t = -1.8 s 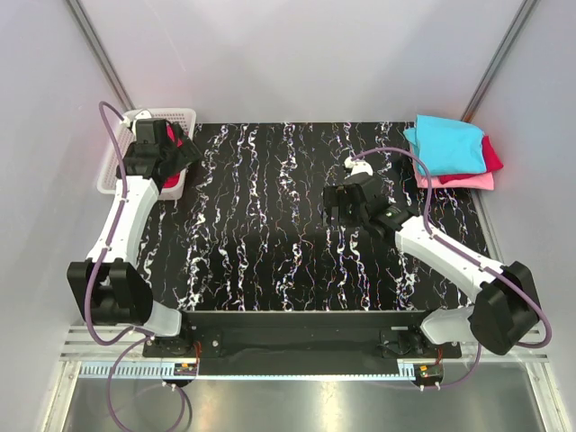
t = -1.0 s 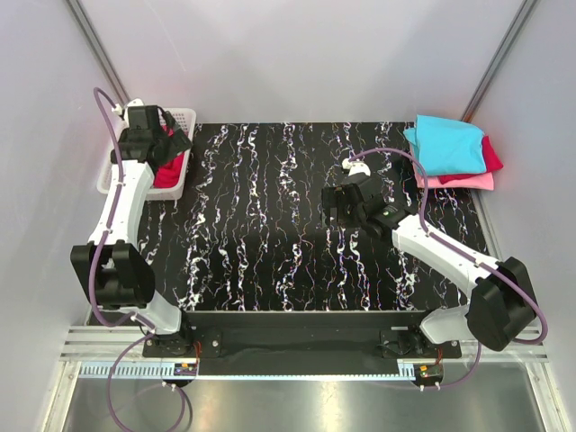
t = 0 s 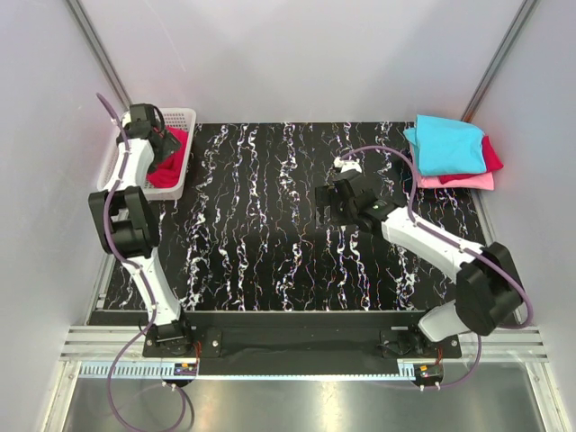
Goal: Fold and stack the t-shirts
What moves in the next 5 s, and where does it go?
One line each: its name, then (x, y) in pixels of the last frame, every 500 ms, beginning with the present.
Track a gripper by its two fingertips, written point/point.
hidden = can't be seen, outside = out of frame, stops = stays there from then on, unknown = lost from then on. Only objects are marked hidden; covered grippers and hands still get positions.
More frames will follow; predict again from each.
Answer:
red t-shirt: (167, 158) (167, 158) (167, 158) (168, 156) (228, 154) (291, 165) (281, 187) (318, 182) (301, 193) (284, 177) (267, 159)
robot's left gripper: (157, 168)/(175, 151) (156, 161)/(172, 147) (160, 163)/(171, 153) (168, 154)/(168, 154) (204, 94)/(204, 94) (278, 110)/(278, 110) (254, 96)/(254, 96) (351, 131)/(351, 131) (260, 112)/(260, 112) (245, 106)/(245, 106) (222, 62)/(222, 62)
robot's right gripper: (317, 217)/(345, 214) (312, 216)/(339, 213) (312, 215)/(339, 212) (312, 214)/(340, 212) (332, 200)/(362, 203) (355, 197)/(385, 207) (357, 199)/(387, 209) (377, 201)/(407, 214) (389, 200)/(419, 216) (382, 203)/(412, 217) (376, 204)/(406, 217)

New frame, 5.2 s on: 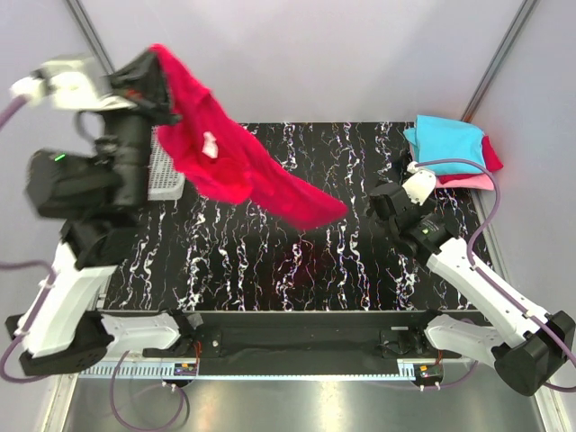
red t-shirt: (236, 160) (253, 187) (271, 215) stops
robot's left gripper: (155, 47)/(155, 47) (135, 31)/(135, 31) (299, 132)/(330, 142) (269, 183)/(305, 188) (218, 248)/(249, 237) (199, 282)/(224, 264) (201, 292)/(218, 279) (201, 291)/(216, 279) (202, 283)/(210, 277) (198, 285)/(212, 275) (202, 284)/(213, 274)
robot's right gripper: (375, 205)/(405, 217) (371, 205)/(401, 217) (377, 200)/(407, 213) (367, 205)/(398, 215) (347, 217)/(369, 224) (340, 219)/(362, 225) (339, 220)/(361, 227) (339, 220)/(361, 227) (338, 225)/(361, 231) (339, 226)/(361, 232) (346, 221)/(369, 228)

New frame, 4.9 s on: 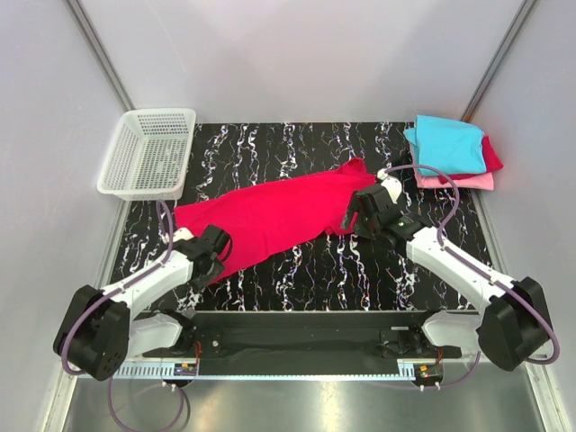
red t-shirt: (272, 216) (272, 216) (283, 210) (290, 208) stops
robot's left gripper: (202, 284)/(214, 274) (210, 276)/(210, 276) (217, 233)/(217, 233) (223, 203)/(223, 203) (221, 203)/(221, 203) (221, 205)/(221, 205) stops
robot's right gripper: (345, 221)/(368, 229) (347, 221)/(370, 229) (363, 225)/(380, 234) (370, 222)/(380, 227) (357, 222)/(363, 226) (357, 226)/(362, 229) (358, 227)/(363, 230) (356, 235)/(361, 237) stops

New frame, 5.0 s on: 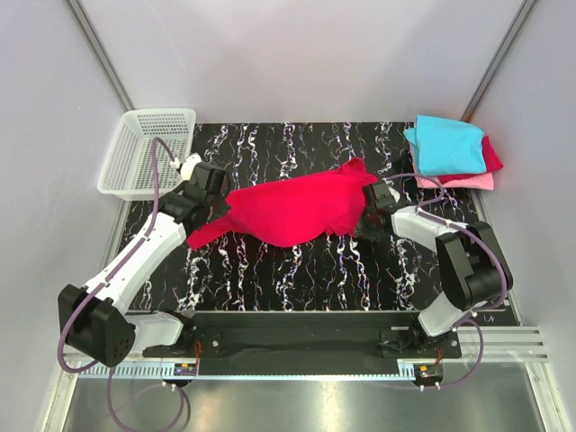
red t-shirt: (292, 207) (291, 207) (288, 205) (292, 225) (306, 243) (325, 199) (351, 185) (336, 234) (303, 252) (300, 201) (300, 198)
robot's left gripper: (220, 208)/(220, 208) (220, 208)/(220, 208) (208, 197)/(208, 197) (164, 181)/(164, 181) (164, 137)/(164, 137) (204, 119)/(204, 119) (160, 154)/(160, 154) (169, 148)/(169, 148) (233, 178)/(233, 178) (210, 137)/(224, 126) (219, 148)/(242, 135)
robot's right gripper: (357, 234)/(358, 235) (360, 232)/(360, 232) (396, 185)/(396, 185) (452, 190)/(452, 190) (485, 143)/(485, 143) (447, 92)/(447, 92) (565, 118)/(565, 118) (504, 113)/(504, 113) (386, 144)/(386, 144) (374, 100)/(395, 99) (366, 126)/(392, 125)

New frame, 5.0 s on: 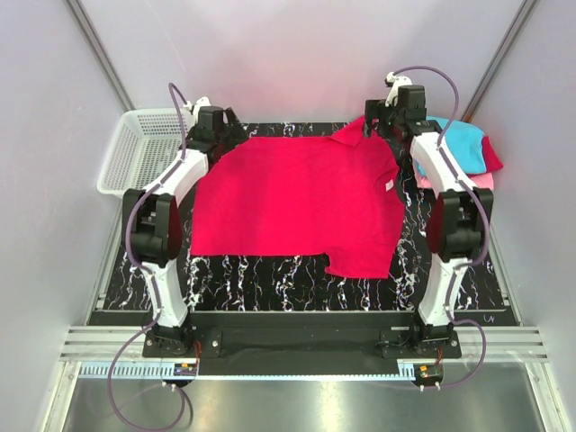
red t-shirt: (300, 198) (300, 198) (300, 198) (300, 199) (298, 211) (295, 238) (294, 245) stops
robot's left gripper: (221, 149)/(244, 135) (242, 213)/(267, 202) (232, 209)/(259, 201) (232, 210)/(258, 204) (226, 225)/(253, 217) (221, 254)/(249, 247) (213, 254)/(243, 246) (216, 196)/(244, 184) (218, 191)/(238, 178) (220, 186)/(241, 173) (221, 185)/(241, 172)
robot's right gripper: (365, 129)/(391, 128) (365, 195)/(390, 200) (352, 209)/(375, 215) (351, 200)/(373, 204) (354, 219)/(374, 222) (355, 251)/(375, 256) (358, 233)/(381, 238) (373, 179)/(398, 188) (371, 169)/(384, 176) (375, 139)/(385, 144) (373, 154)/(382, 159)

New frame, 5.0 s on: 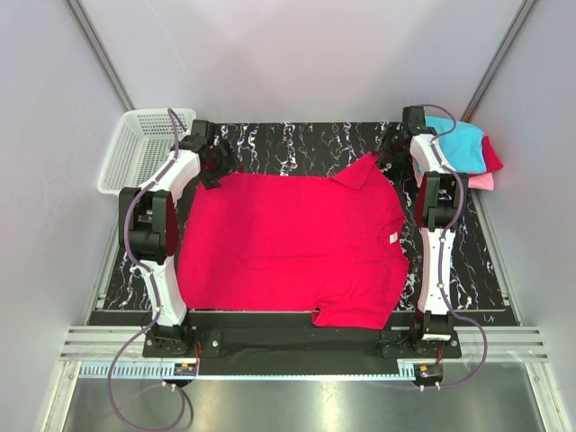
robot's left gripper: (221, 185)/(241, 172) (220, 185)/(240, 171) (219, 185)/(239, 171) (219, 185)/(239, 172) (217, 185)/(237, 172) (206, 179)/(222, 168) (200, 169)/(213, 161) (200, 173)/(215, 166) (204, 176)/(215, 171) (211, 173)/(212, 172) (211, 172)/(211, 172)
robot's right gripper: (373, 155)/(381, 160) (372, 155)/(376, 158) (371, 154)/(378, 159) (370, 153)/(375, 156) (372, 157)/(372, 157) (379, 159)/(379, 159) (385, 151)/(385, 151) (385, 152)/(385, 152) (384, 153)/(384, 153) (391, 152)/(391, 152) (393, 154)/(393, 154)

